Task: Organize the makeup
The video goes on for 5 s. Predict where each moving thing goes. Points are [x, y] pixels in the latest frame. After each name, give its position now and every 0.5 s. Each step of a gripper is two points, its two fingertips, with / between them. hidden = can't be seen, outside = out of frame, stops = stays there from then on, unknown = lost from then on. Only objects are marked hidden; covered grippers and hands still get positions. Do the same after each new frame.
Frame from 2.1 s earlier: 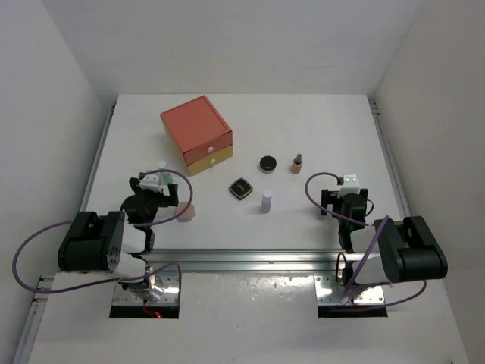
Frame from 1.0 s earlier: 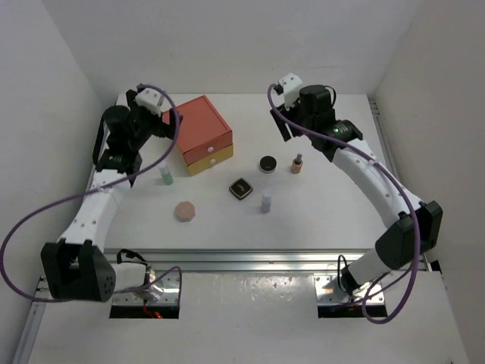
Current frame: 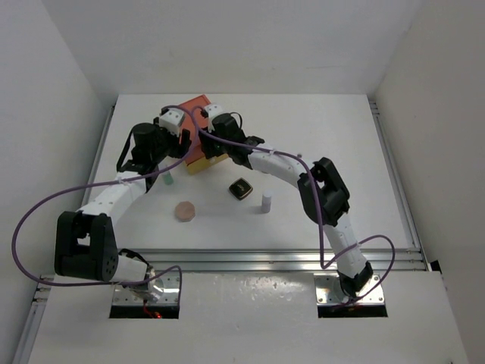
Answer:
red and yellow drawer box: [198, 134] [197, 133] [196, 133] [196, 133] [196, 135] [196, 141] stops
lavender bottle with white cap: [266, 202] [266, 202] [266, 202] [266, 202] [266, 202] [266, 202] [266, 202] [266, 202] [266, 202] hidden [254, 161]
robot's left gripper: [176, 133]/[192, 141] [179, 139]/[193, 146] [180, 138]/[193, 145] [180, 138]/[193, 145] [178, 139]/[192, 145] [175, 139]/[193, 147] [159, 139]/[169, 143] [147, 167]/[166, 173] stops
robot's right gripper: [203, 148]/[214, 143] [206, 146]/[212, 143] [204, 148]/[214, 143] [206, 146]/[210, 144] [213, 157]/[216, 155] [217, 181]/[227, 172] [218, 189]/[233, 171] [253, 177]/[272, 163] [267, 211]/[284, 197] [262, 203]/[268, 198] [257, 181]/[263, 177]

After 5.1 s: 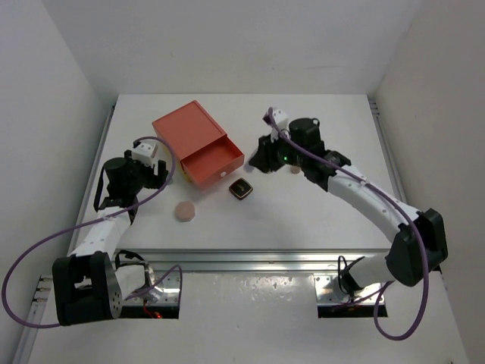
lavender bottle with white cap: [254, 161] [212, 154] [203, 168] hidden hidden [201, 173] [206, 169] [218, 162] [221, 165] stops
robot's left gripper: [148, 164]/[168, 171] [149, 164]/[169, 171] [149, 166]/[169, 173] [148, 167]/[168, 174] [147, 168]/[168, 175] [147, 169]/[168, 176] [147, 170]/[168, 177] [147, 170]/[168, 177] [147, 170]/[168, 177] [147, 172]/[169, 178] [151, 174]/[172, 180]
robot's right gripper: [250, 163]/[256, 159] [209, 153]/[214, 152] [202, 160]/[212, 157] [205, 155]/[215, 149] [189, 171]/[200, 154] [193, 174]/[200, 164] [199, 168]/[204, 163] [215, 151]/[227, 149] [214, 147]/[228, 143] [219, 147]/[235, 141] [234, 148]/[251, 140]

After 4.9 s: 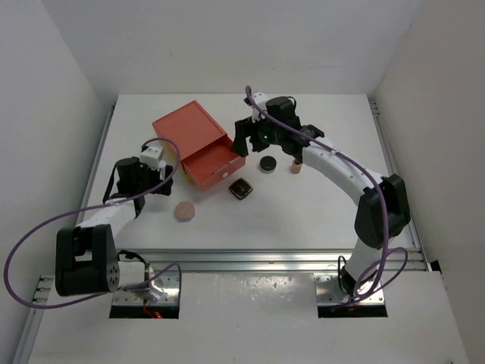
green bottle with white cap: [165, 173] [165, 173] [165, 173] hidden hidden [204, 146] [205, 162] [219, 164] stops
robot's left gripper: [151, 174]/[173, 180] [155, 172]/[174, 177] [162, 170]/[168, 171] [148, 144]/[155, 147] [187, 125]/[192, 130] [206, 140]/[210, 146] [203, 155]/[208, 164] [202, 145]/[211, 158] [185, 113]/[197, 121] [170, 125]/[182, 130] [170, 125]/[182, 130]
robot's right gripper: [232, 148]/[249, 140] [237, 153]/[253, 145] [238, 153]/[255, 145] [242, 163]/[258, 156] [250, 165]/[267, 159] [249, 166]/[266, 161] [250, 169]/[267, 164] [250, 170]/[268, 164] [251, 171]/[269, 165] [278, 154]/[299, 151] [284, 165]/[304, 163]

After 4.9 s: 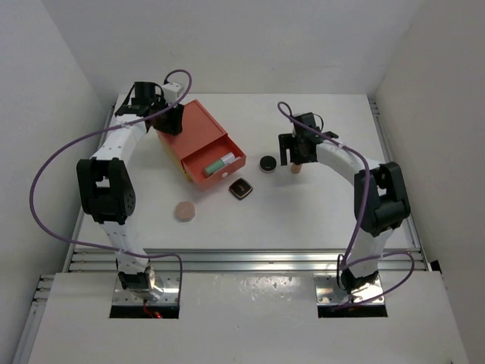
beige foundation bottle: [297, 164] [297, 164] [297, 164] hidden [213, 148] [201, 156] stops
robot's right gripper: [284, 162]/[304, 160] [289, 167]/[303, 165] [293, 166]/[301, 165] [267, 132]/[276, 130] [209, 152]/[216, 150] [196, 155]/[206, 153] [200, 153]/[212, 150] [201, 155]/[211, 148] [194, 148]/[202, 142] [200, 152]/[203, 149] [208, 149]/[210, 148]

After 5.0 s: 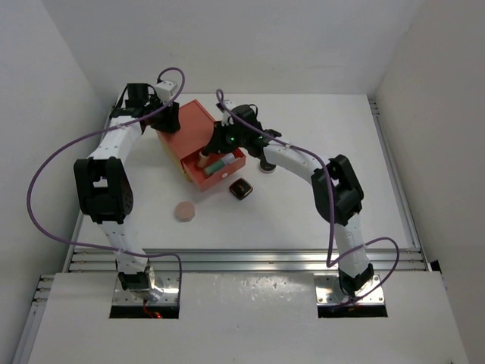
red and yellow drawer box: [198, 145] [198, 145] [198, 145] [198, 145] [197, 144] [194, 140] [191, 136] stops
green bottle with white cap: [219, 165] [219, 165] [219, 165] [219, 165] [218, 163] [214, 157] [208, 148] hidden hidden hidden hidden
beige foundation bottle: [204, 158] [213, 156] [214, 155] [213, 156] [212, 155] [211, 152] hidden hidden hidden hidden hidden
robot's right gripper: [208, 149]/[210, 148] [210, 148]/[223, 148] [212, 140]/[224, 137] [227, 176]/[236, 170] [221, 185]/[232, 178] [216, 168]/[222, 165] [208, 156]/[213, 153] [205, 151]/[211, 148] [210, 164]/[221, 159] [208, 164]/[220, 159] [205, 165]/[216, 160]

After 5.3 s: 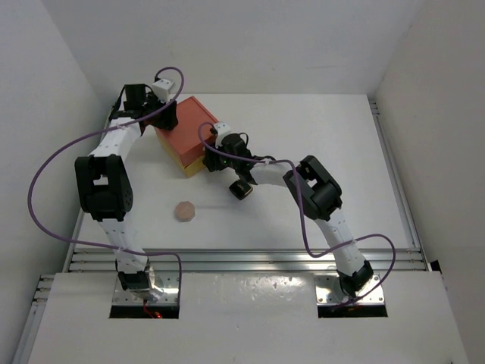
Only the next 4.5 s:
red and yellow drawer box: [190, 136] [190, 136] [194, 141] [197, 145] stops
round black jar: [268, 164] [268, 164] [268, 164] [268, 164] [268, 164] [268, 164] [268, 164] [268, 161] [225, 154] [223, 168]
robot's right gripper: [204, 161]/[213, 157] [207, 160]/[210, 158] [213, 168]/[216, 166] [222, 180]/[225, 178] [219, 186]/[232, 174] [255, 151]/[277, 146] [261, 169]/[281, 165] [262, 165]/[276, 162] [219, 151]/[232, 142] [217, 174]/[229, 165]

